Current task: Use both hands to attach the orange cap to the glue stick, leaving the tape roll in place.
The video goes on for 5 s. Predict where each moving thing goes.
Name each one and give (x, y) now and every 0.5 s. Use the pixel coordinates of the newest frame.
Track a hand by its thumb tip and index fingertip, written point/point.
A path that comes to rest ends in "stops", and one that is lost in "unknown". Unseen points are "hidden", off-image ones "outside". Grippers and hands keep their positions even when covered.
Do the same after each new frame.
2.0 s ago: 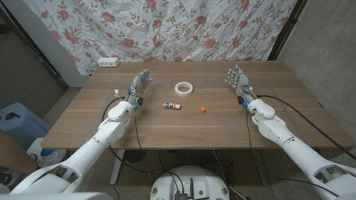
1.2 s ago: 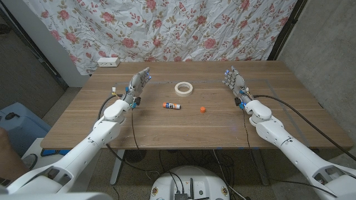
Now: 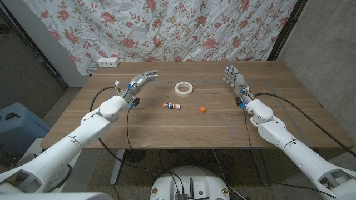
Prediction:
left robot hand: (157, 76)/(158, 71) (162, 81)/(161, 74) (167, 86)/(165, 78) (169, 92)/(168, 83) (169, 97)/(170, 86) (169, 101)/(171, 90) (170, 105)/(173, 93) (171, 108)/(174, 97) (171, 110)/(174, 100) stops

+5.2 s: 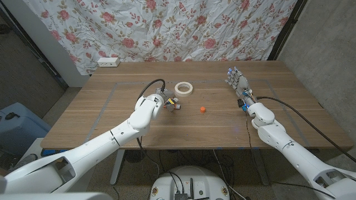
glue stick: (172, 106) (172, 106) (172, 106) (172, 107) (172, 107) (171, 105) (171, 103) (171, 100) (170, 98) (170, 97) (171, 94)
left robot hand: (171, 111)/(174, 102) (172, 110)/(174, 103) (173, 109)/(174, 103) (173, 109)/(174, 104) (173, 109)/(174, 104) (172, 107)/(173, 102) (172, 105)/(172, 100) (172, 103)/(172, 98) (172, 100)/(171, 95) (172, 98)/(171, 93) (173, 95)/(171, 91)
right robot hand: (225, 81)/(228, 72) (225, 80)/(228, 71) (225, 80)/(228, 71) (225, 80)/(228, 71) (224, 80)/(227, 71) (224, 79)/(225, 71) (223, 79)/(223, 70) (218, 76)/(219, 69) (212, 77)/(214, 70) (207, 83)/(210, 73) (205, 89)/(206, 76)

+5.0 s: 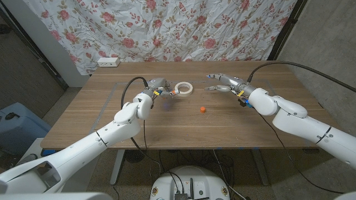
right robot hand: (205, 89)/(206, 76) (203, 96)/(204, 81) (203, 102)/(202, 87) (203, 108)/(201, 92) (205, 112)/(201, 96) (206, 114)/(201, 99) (205, 115)/(200, 102) (204, 115)/(200, 104) stops

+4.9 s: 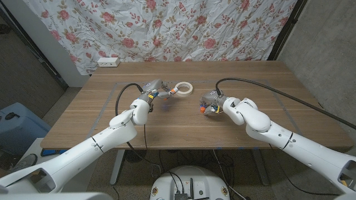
glue stick: (171, 93) (171, 93) (171, 93) (171, 93) (172, 93) (174, 93) (177, 93) (181, 92) (184, 92) (189, 90) (192, 88)
orange cap: (202, 109) (202, 109) (202, 109) (202, 109) (203, 107) (204, 102) (206, 97) (208, 92) (210, 87) (212, 83) (213, 79)
left robot hand: (171, 93)/(169, 90) (171, 94)/(169, 90) (171, 94)/(169, 91) (172, 94)/(170, 91) (173, 94)/(171, 91) (175, 94)/(173, 90) (178, 93)/(176, 90) (181, 93)/(180, 89) (185, 92)/(184, 88) (188, 91)/(188, 86) (192, 88)/(192, 83)
right robot hand: (204, 114)/(201, 106) (204, 113)/(201, 106) (204, 113)/(201, 107) (203, 112)/(201, 106) (204, 110)/(201, 104) (206, 105)/(202, 100) (208, 100)/(205, 94) (210, 94)/(208, 89) (212, 89)/(210, 84) (215, 84)/(211, 80) (217, 80)/(213, 76)

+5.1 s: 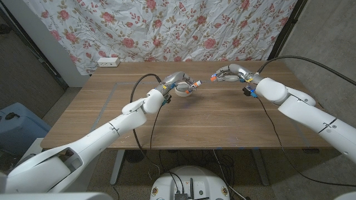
orange cap: (213, 78) (213, 77) (210, 77) (208, 77) (206, 77) (205, 77) (206, 77) (207, 78) (206, 80) stops
right robot hand: (217, 79)/(213, 76) (216, 78)/(213, 74) (214, 78)/(210, 74) (212, 78)/(209, 74) (210, 78)/(207, 74) (209, 78)/(205, 74) (210, 78)/(206, 75) (210, 79)/(207, 76) (209, 80)/(206, 77) stops

